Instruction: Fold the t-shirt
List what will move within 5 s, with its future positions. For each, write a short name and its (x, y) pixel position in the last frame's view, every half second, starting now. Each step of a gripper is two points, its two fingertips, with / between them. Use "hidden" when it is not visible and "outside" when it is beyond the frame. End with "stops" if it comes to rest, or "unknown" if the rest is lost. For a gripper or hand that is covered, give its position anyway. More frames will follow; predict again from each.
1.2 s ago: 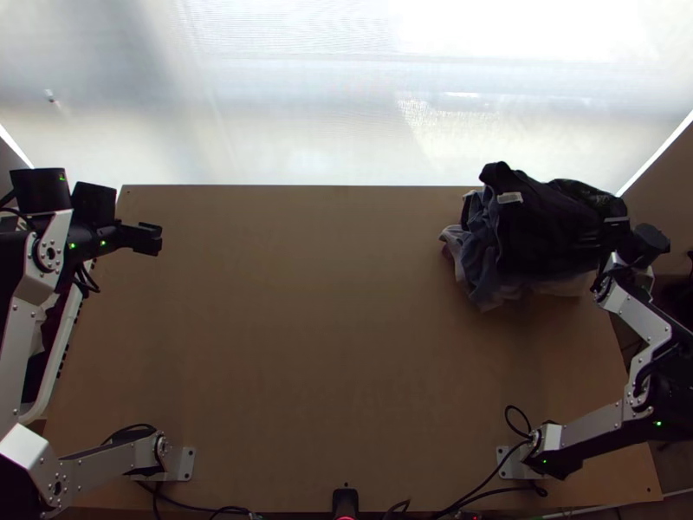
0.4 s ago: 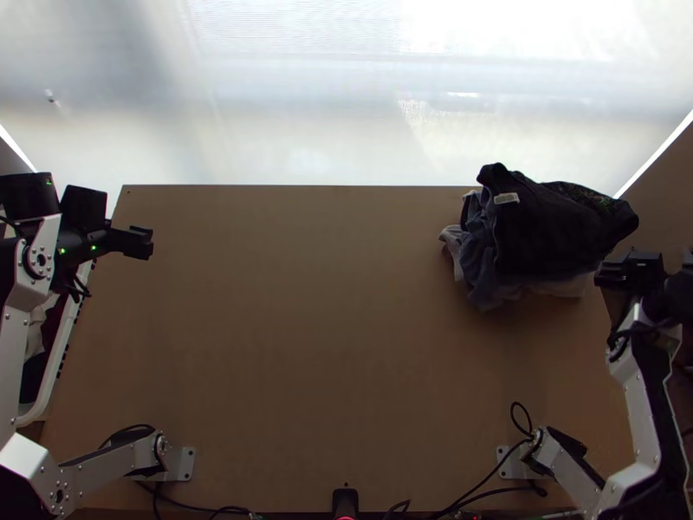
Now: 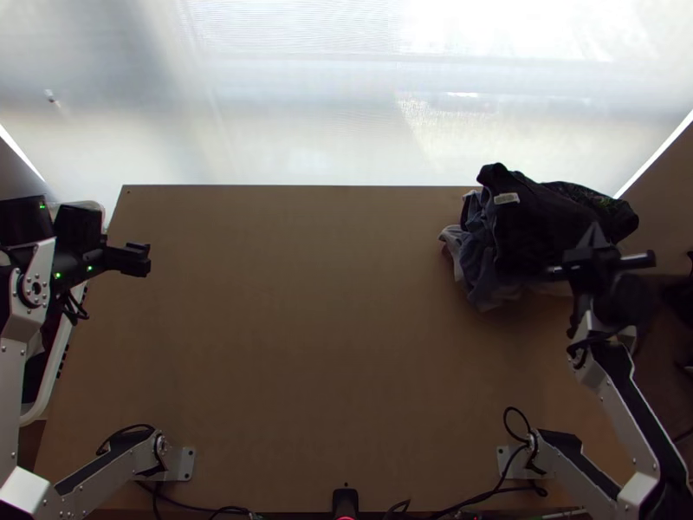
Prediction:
black printed t-shirt: (554, 225) (554, 226) (552, 228) (548, 230) (544, 232) (538, 237) stops
robot's left gripper: (108, 238)/(153, 248) (89, 257)/(135, 266) (81, 263)/(127, 270) (79, 258)/(125, 266) (88, 260)/(134, 266) (120, 284)/(165, 291) (125, 294)/(170, 302) (124, 302)/(170, 310) (130, 314)/(176, 324) (141, 313)/(184, 325) (146, 315)/(188, 328)
robot's right gripper: (595, 221)/(597, 220) (546, 179)/(546, 179) (505, 209)/(505, 209) (495, 221)/(498, 219) (508, 206)/(550, 190) (506, 235)/(555, 224) (496, 252)/(536, 240) (504, 257)/(545, 247) (502, 288)/(545, 279) (494, 300)/(534, 291) (502, 294)/(544, 289)

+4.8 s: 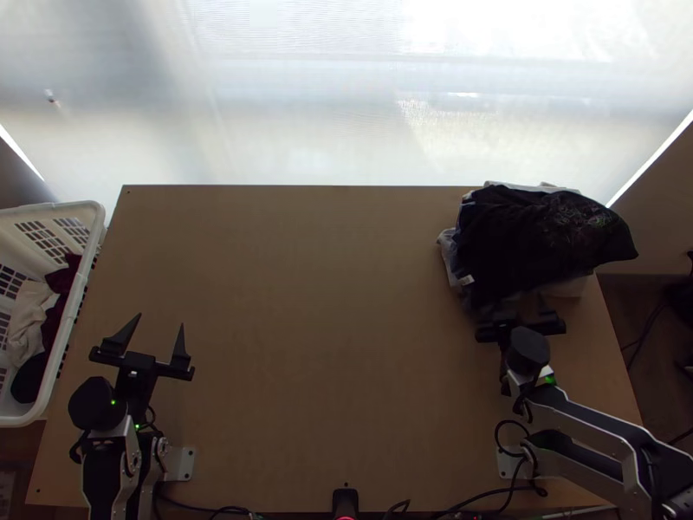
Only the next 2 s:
robot's left gripper: (143, 314)/(186, 326) (148, 316)/(190, 329) (157, 319)/(197, 333) (165, 320)/(203, 336) (166, 321)/(204, 337)
robot's right gripper: (498, 299)/(538, 291) (513, 285)/(560, 283) (524, 297)/(576, 297) (508, 318)/(556, 310) (507, 320)/(556, 312)

